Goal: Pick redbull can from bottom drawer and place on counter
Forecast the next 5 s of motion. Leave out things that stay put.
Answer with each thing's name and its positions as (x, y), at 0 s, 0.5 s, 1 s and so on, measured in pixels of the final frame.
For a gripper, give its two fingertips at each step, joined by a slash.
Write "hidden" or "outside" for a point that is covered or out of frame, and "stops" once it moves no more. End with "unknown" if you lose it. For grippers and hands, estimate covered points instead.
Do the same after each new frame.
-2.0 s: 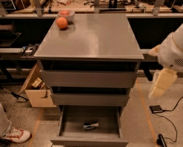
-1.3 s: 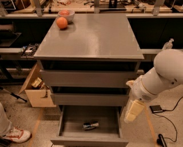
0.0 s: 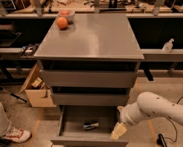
robot gripper: (118, 108)/(112, 139) (115, 112)/(107, 141) (111, 115)/(103, 144) (107, 115)/(98, 142) (101, 115)/(93, 139) (97, 116)/(89, 138) (97, 115)/(89, 136) (98, 113)/(89, 135) (96, 113)/(87, 134) (94, 114)/(85, 133) (94, 115)/(85, 132)

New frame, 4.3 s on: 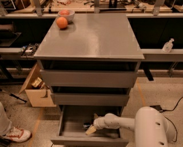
blue and silver Red Bull can: (91, 125) (91, 125) (91, 125) (91, 125) (92, 125) (91, 122) (92, 120) (96, 117) (100, 116) (96, 116) (93, 118)
robot gripper: (95, 114)/(86, 134) (94, 114)/(85, 133) (93, 116)/(85, 132) (92, 118)/(86, 128) (91, 120)/(87, 127) (91, 117)/(87, 125) (91, 115)/(87, 123) (95, 113)/(92, 122) (99, 111)/(96, 121) (95, 111)/(92, 122) (91, 113)/(89, 124)

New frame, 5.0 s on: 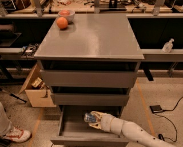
blue and silver Red Bull can: (93, 118) (92, 117) (87, 115) (82, 113) (76, 111) (78, 107) (81, 96) (83, 82) (85, 69) (87, 57) (87, 48)
robot gripper: (91, 113)/(89, 124) (89, 112)/(88, 123) (83, 110)/(83, 122) (76, 108)/(77, 121) (69, 107)/(72, 120) (70, 103)/(73, 116) (73, 92)/(77, 105) (76, 78)/(79, 91) (78, 65)/(82, 78) (79, 52)/(84, 65) (80, 42)/(85, 55)

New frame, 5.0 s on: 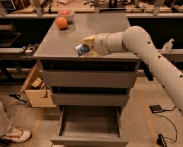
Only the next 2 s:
blue and silver Red Bull can: (87, 48) (86, 40) (86, 37) (83, 38) (80, 38)
robot gripper: (80, 42)/(85, 55) (80, 34)/(85, 48) (81, 31)/(87, 44) (78, 33)/(85, 45) (75, 33)/(83, 44)

